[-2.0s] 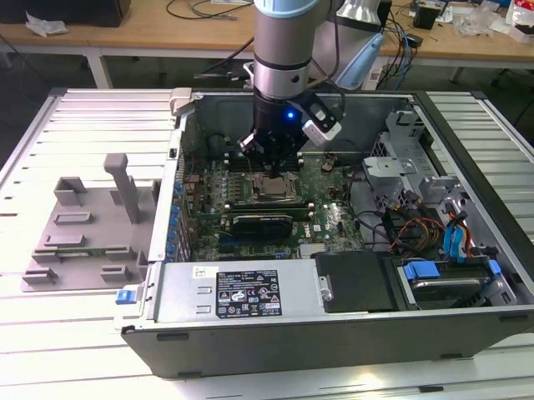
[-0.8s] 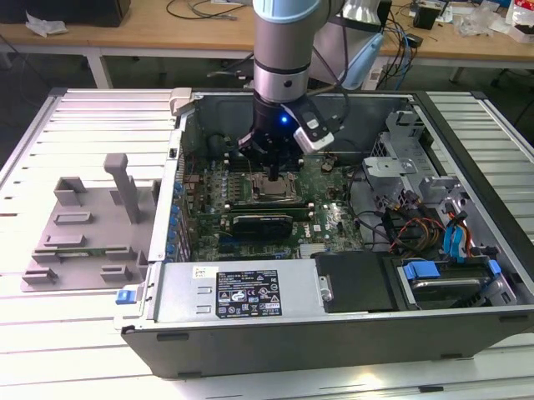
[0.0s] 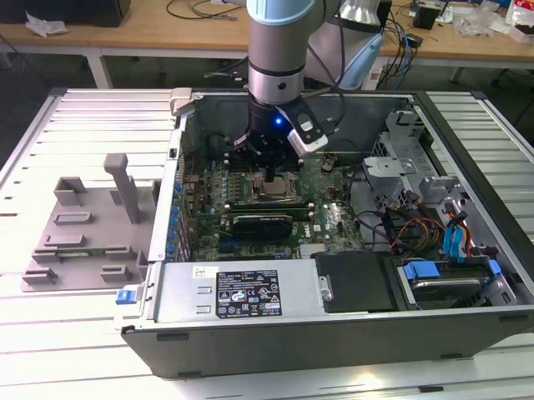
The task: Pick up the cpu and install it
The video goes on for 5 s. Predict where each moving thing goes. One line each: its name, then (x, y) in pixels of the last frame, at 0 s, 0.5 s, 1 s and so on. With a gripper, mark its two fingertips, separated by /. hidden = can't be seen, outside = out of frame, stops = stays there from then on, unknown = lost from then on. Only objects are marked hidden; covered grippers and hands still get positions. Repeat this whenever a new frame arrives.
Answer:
gripper: (269, 180)/(268, 180) (264, 183)/(264, 183) (261, 185)/(260, 185) (258, 187)/(258, 187) (258, 188)/(257, 188) (258, 188)/(257, 188) (258, 185)/(257, 185) (258, 181)/(258, 181) (258, 178)/(258, 178) (263, 178)/(262, 178) (266, 178)/(265, 178)

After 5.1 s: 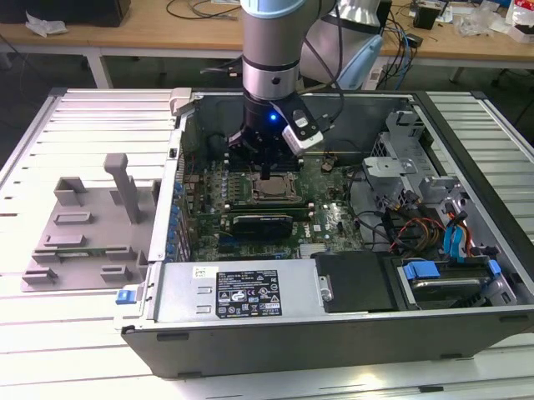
gripper: (266, 178)/(266, 178) (266, 176)/(266, 176) (268, 173)/(267, 174) (274, 173)/(274, 173) (276, 170)/(275, 170) (276, 171)/(275, 172) (276, 172)/(276, 172) (276, 172)/(276, 172) (276, 172)/(276, 172) (276, 170)/(276, 170) (276, 168)/(276, 168)

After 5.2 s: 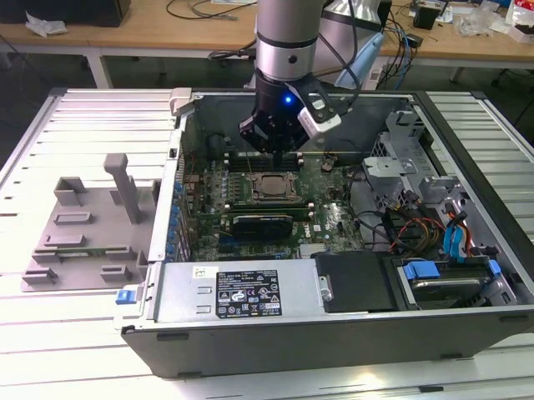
gripper: (276, 167)/(276, 167) (276, 166)/(276, 166) (277, 165)/(276, 165) (269, 165)/(269, 165) (255, 165)/(254, 165) (242, 165)/(242, 165) (238, 158)/(237, 158) (237, 156)/(237, 156) (237, 156)/(237, 156) (237, 153)/(237, 153) (242, 155)/(242, 155)

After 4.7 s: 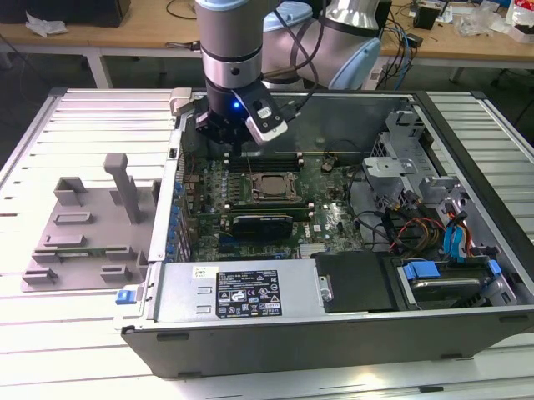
thin metal socket lever: (249, 165) (252, 164) (259, 165) (268, 166) stops
gripper: (238, 154)/(238, 154) (245, 155)/(245, 155) (257, 156)/(257, 156) (259, 160)/(259, 160) (261, 163)/(260, 163) (261, 164)/(261, 164) (263, 166)/(262, 166) (265, 167)/(265, 167) (269, 167)/(268, 167) stops

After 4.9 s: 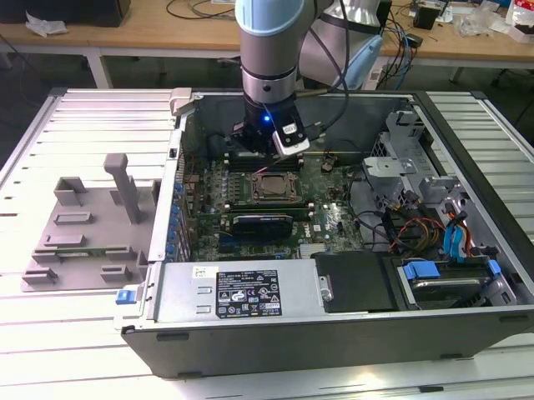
gripper: (270, 164)/(269, 164) (272, 164)/(272, 164) (273, 165)/(273, 165) (273, 166)/(273, 166) (274, 165)/(273, 165) (274, 166)/(273, 166) (274, 168)/(274, 168) (275, 169)/(275, 169) stops

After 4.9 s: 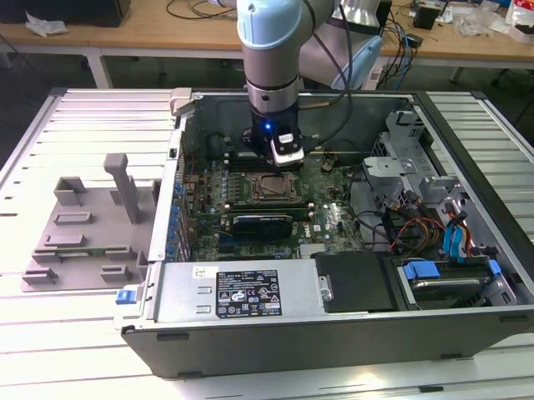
gripper: (279, 171)/(278, 171) (279, 168)/(278, 168) (279, 170)/(278, 170) (279, 180)/(279, 180) stops

